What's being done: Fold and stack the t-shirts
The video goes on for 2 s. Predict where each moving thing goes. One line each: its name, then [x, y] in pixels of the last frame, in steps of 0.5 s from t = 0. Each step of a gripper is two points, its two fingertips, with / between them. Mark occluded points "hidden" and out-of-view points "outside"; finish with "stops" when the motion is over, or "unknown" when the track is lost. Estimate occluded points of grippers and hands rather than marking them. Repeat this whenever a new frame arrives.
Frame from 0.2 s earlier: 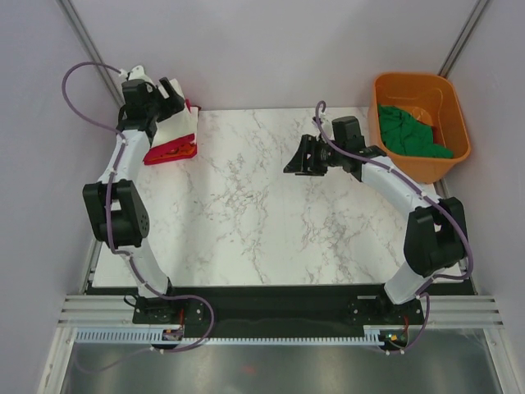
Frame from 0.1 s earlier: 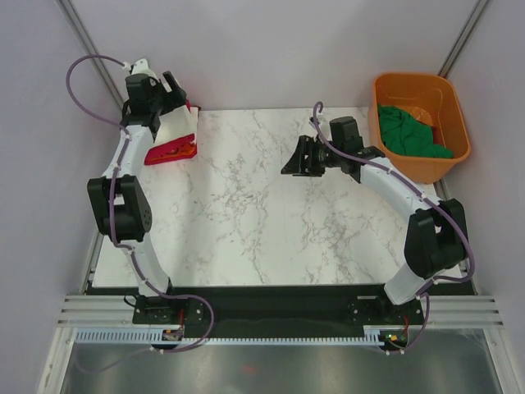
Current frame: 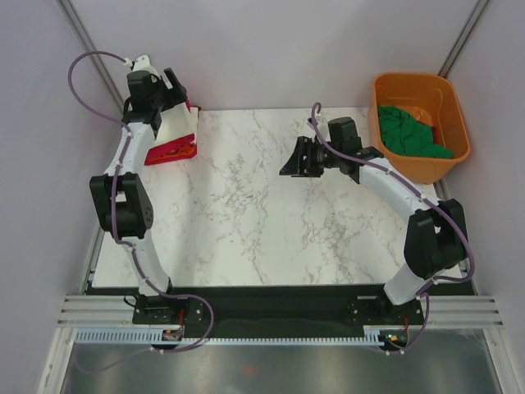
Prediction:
robot's left gripper: [163, 98]/[184, 89] [166, 109]/[185, 101] [166, 105]/[187, 97] [137, 55]/[164, 46] [150, 133]/[177, 127]

